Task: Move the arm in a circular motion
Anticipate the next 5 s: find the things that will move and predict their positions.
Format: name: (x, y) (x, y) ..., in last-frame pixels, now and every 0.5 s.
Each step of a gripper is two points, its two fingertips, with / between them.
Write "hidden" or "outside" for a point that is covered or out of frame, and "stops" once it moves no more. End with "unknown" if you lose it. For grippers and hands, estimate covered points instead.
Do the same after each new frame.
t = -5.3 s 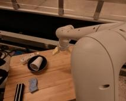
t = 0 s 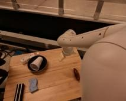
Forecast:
robot's right gripper: (61, 61)/(75, 54) (63, 61)/(77, 54) (64, 62)/(78, 55) (64, 62)/(78, 54) (62, 65)/(76, 56) (62, 62)/(75, 54) (63, 61)/(76, 53) (63, 62)/(77, 53) (63, 62)/(76, 53) (64, 62)/(76, 53) (62, 63)/(75, 54)

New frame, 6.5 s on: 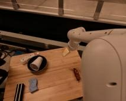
robot's right gripper: (64, 56)/(76, 50) (62, 55)/(73, 48) (57, 62)/(67, 53) (57, 64)/(67, 53) (61, 61)/(71, 50) (59, 59)/(68, 48) (57, 60)/(66, 49) (55, 63)/(64, 51) (57, 64)/(66, 52) (60, 63)/(70, 51) (58, 59)/(68, 48)

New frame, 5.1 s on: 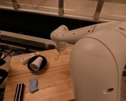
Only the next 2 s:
robot's right gripper: (57, 59)/(66, 47) (52, 61)/(59, 49) (54, 66)/(63, 54) (56, 65)/(65, 53) (61, 66)/(70, 54)

